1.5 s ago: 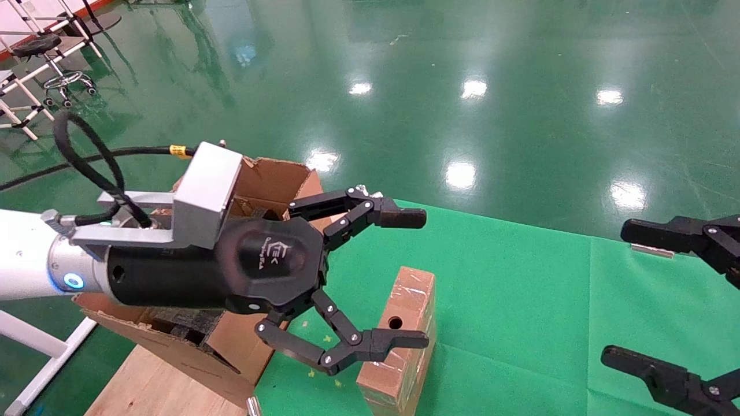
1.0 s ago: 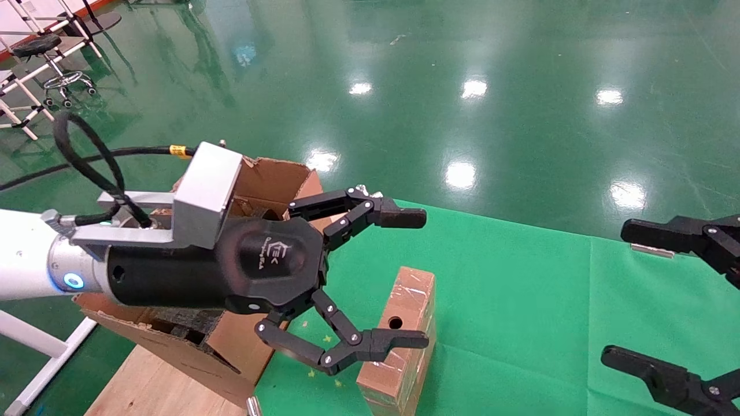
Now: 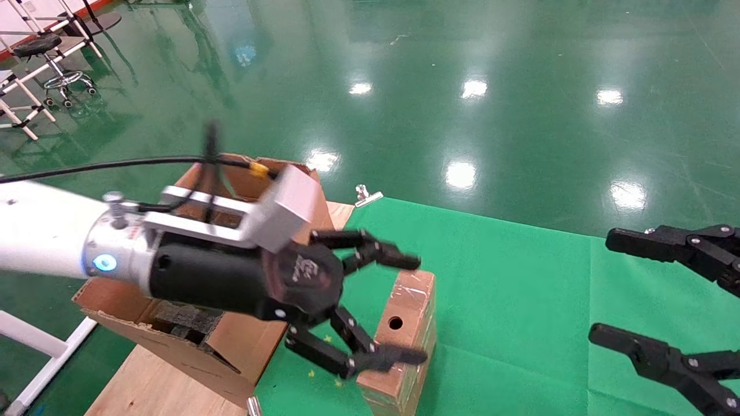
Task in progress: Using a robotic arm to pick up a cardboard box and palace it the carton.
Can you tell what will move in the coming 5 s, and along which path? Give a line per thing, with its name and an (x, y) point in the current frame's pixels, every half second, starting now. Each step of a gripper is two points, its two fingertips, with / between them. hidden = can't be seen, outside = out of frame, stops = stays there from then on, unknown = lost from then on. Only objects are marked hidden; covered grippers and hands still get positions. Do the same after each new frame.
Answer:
small taped cardboard box: (400, 348) (400, 348) (400, 348) (400, 348) (400, 348) (400, 348) (399, 347) (403, 349) (403, 283) (314, 125) (170, 132)
robot's left gripper: (427, 361)/(427, 279) (426, 373)/(421, 303) (432, 348)/(414, 293) (433, 348)/(401, 301) (426, 367)/(392, 321) (426, 370)/(392, 325) (425, 368)/(396, 328) (421, 361)/(403, 338) (411, 286)/(404, 277) (300, 105)/(294, 102) (166, 126)/(160, 124)
robot's right gripper: (724, 377)/(735, 274) (706, 344)/(714, 291) (703, 321)/(704, 308) (703, 318)/(704, 311) (703, 318)/(704, 311) (703, 322)/(705, 307) (708, 346)/(715, 289) (726, 378)/(737, 273) (738, 394)/outside stops

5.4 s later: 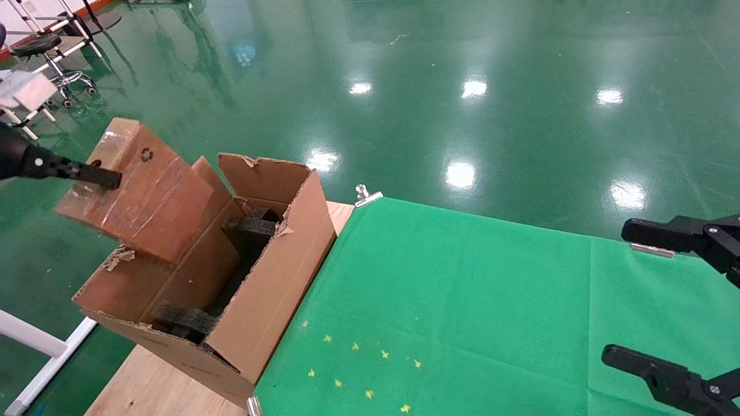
small taped cardboard box: (135, 191) (136, 205) (172, 208) (168, 245) (176, 257) (182, 260) (187, 264) (195, 270) (213, 285) (223, 294) (223, 294)
robot's left gripper: (134, 176)/(129, 174) (135, 189)/(130, 188) (160, 194)/(156, 193) (157, 223)/(153, 222) (169, 238)/(164, 236) (182, 249)/(178, 248) (191, 256)/(186, 255) (192, 257)/(187, 256) (197, 254)/(183, 251) (200, 238)/(173, 232) (231, 167)/(200, 165)

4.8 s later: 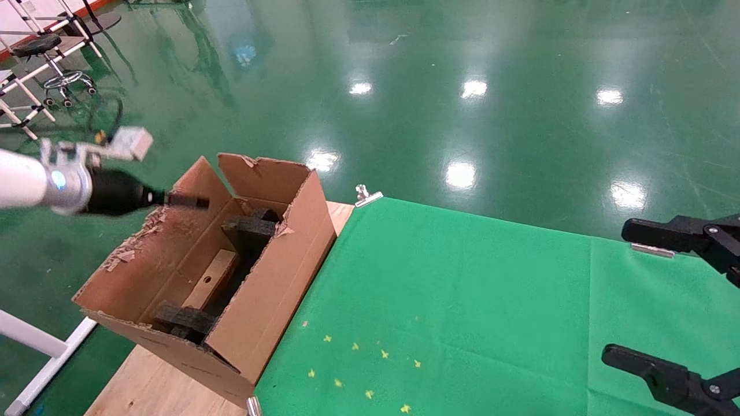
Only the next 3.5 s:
robot's left gripper: (212, 200)/(181, 195) (261, 130)/(236, 135) (287, 125)/(264, 130) (332, 150)/(312, 138) (372, 188)/(356, 155) (403, 250)/(395, 185) (422, 333)/(422, 230) (423, 338)/(423, 233)

